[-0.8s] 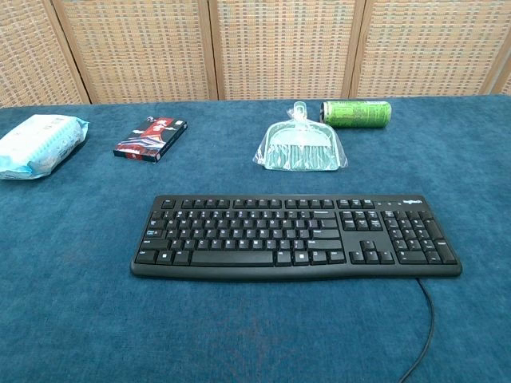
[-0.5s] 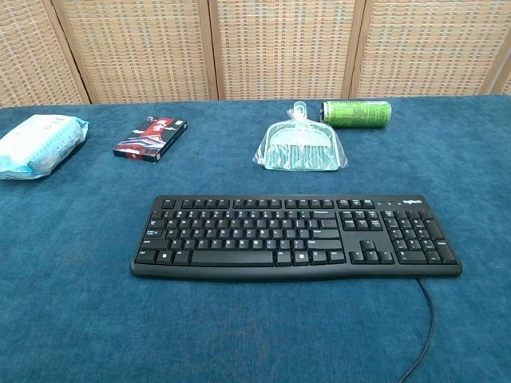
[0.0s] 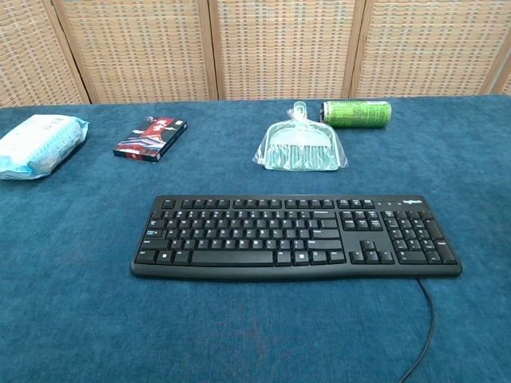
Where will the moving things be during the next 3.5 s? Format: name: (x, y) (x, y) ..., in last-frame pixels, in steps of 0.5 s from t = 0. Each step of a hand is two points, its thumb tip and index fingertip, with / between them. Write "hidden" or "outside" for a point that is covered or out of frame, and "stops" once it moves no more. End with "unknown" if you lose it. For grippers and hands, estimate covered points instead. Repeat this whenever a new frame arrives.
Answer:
right robot hand: outside (414, 154)/(356, 121) (405, 187)/(349, 157) (390, 210)/(336, 183) (386, 220)/(335, 194) (386, 224)/(337, 199) (384, 212)/(335, 187) (372, 152)/(319, 124)

